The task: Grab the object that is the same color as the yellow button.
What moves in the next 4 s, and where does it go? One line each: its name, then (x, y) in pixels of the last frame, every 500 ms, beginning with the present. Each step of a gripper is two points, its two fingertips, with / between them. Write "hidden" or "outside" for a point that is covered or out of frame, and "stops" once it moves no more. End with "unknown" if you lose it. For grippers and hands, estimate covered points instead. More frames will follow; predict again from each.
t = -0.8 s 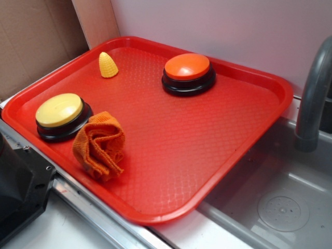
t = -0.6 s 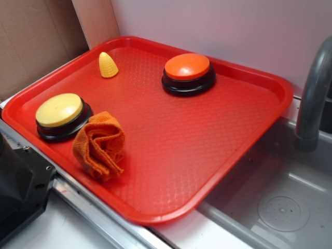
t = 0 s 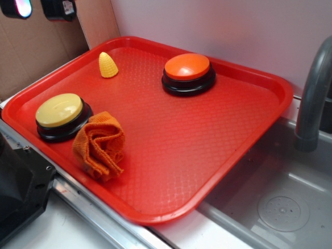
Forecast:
yellow toy corn: (108, 65) (108, 65) (108, 65) (109, 66) (110, 66) (111, 67) (106, 54) (97, 28) (110, 28)
robot's right gripper: (33, 19)/(68, 21) (62, 42)/(97, 35) (84, 65)/(114, 58) (83, 66)/(112, 60) (87, 67)/(116, 60) (112, 71)/(134, 66) (101, 56)/(120, 52) (101, 33)/(122, 31) (128, 40)/(148, 45)

